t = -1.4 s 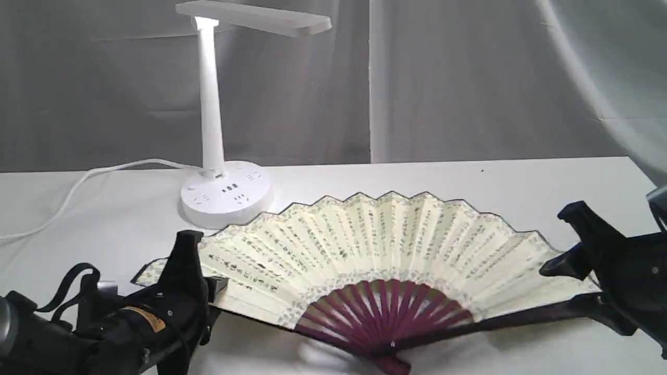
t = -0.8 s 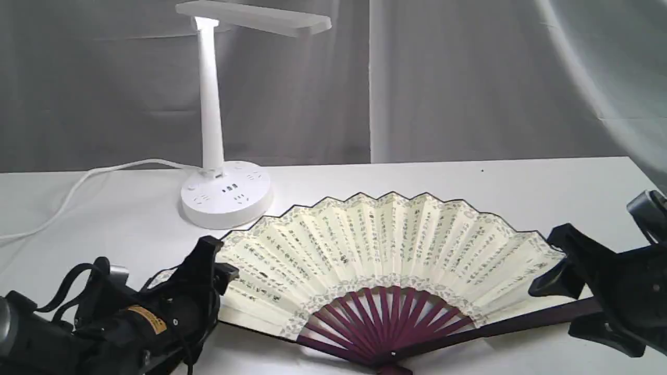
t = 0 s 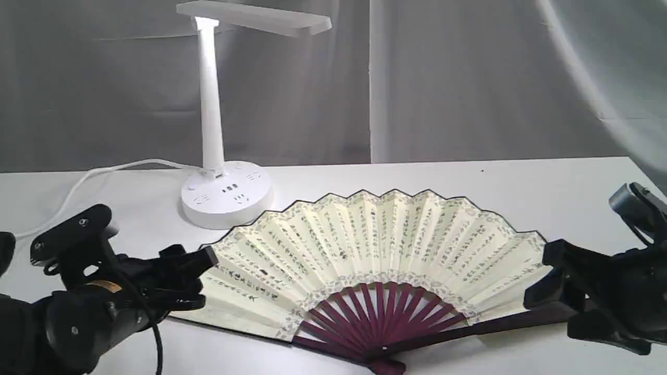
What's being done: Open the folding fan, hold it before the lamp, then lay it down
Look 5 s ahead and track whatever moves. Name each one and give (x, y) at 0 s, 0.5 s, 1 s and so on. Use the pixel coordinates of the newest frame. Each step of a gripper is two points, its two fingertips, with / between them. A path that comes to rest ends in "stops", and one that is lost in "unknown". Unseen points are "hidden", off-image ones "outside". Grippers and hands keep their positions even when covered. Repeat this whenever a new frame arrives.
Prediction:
robot's left gripper: (150, 295)/(198, 267) (178, 278)/(204, 275) (150, 299)/(150, 299) (62, 320)/(62, 320) (28, 333)/(29, 333) (15, 341)/(15, 341) outside outside outside outside outside
robot's right gripper: (523, 300)/(564, 327) (542, 331)/(582, 347) (583, 322)/(584, 322) (590, 328)/(590, 328) (605, 336)/(605, 336) (661, 319)/(661, 319) outside outside outside outside outside

